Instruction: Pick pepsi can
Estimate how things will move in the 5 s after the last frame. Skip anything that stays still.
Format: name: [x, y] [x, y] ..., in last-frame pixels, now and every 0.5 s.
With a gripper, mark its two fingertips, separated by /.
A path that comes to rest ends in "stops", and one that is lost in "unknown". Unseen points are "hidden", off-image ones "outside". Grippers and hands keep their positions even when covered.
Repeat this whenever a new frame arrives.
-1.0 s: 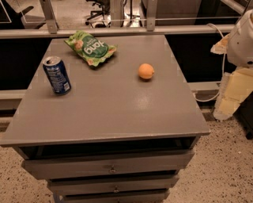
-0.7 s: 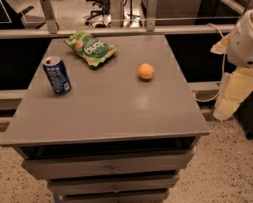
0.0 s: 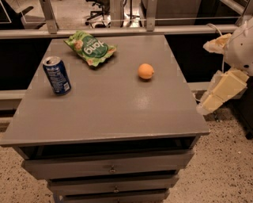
robot gripper: [199, 111]/[204, 46] [169, 98]/[183, 42] [140, 84]/[162, 38] [128, 86]/[146, 38] [125, 87]/[144, 40] [114, 89]/[132, 44] [98, 91]/[113, 48] [83, 93]/[98, 52] [66, 93]/[83, 54] [53, 93]/[69, 57] [41, 86]/[55, 64]

